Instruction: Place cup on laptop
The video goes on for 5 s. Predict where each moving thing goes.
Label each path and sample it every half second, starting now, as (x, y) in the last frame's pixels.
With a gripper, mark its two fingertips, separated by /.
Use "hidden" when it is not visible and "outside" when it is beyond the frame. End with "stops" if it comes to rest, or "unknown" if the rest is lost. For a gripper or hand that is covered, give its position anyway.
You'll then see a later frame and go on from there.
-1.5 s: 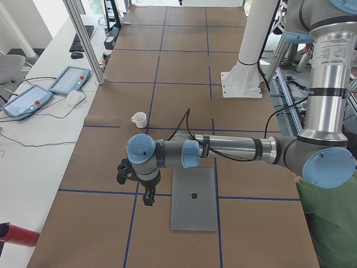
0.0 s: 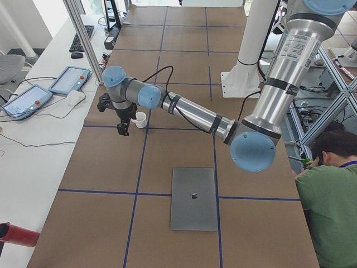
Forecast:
white cup: (139, 119) (139, 119) (139, 119) (139, 119) (139, 119) (139, 119) (140, 119) (140, 119) (143, 122) (151, 127) (158, 132)
black robot gripper: (123, 135)/(125, 132) (121, 127)/(122, 124) (119, 119)/(120, 116) (119, 118)/(120, 114) (123, 122)/(124, 118) (126, 125)/(127, 121) (128, 126)/(129, 122) (131, 124)/(132, 121) (135, 124)/(136, 122) (142, 130)/(142, 128) (149, 136)/(149, 133)

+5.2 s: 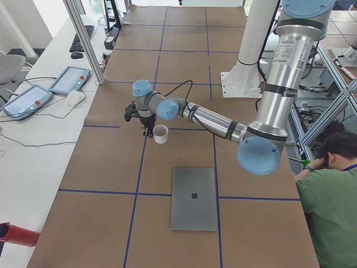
white cup: (160, 134) (172, 154) (185, 174) (197, 193) stops
black robot gripper: (151, 137)/(151, 135) (162, 158)/(163, 156) (174, 180)/(175, 177) (186, 200)/(186, 198) (170, 201)/(171, 198) (155, 202)/(156, 198) (149, 204)/(151, 199) (151, 207)/(153, 202) (153, 209)/(154, 204) stops

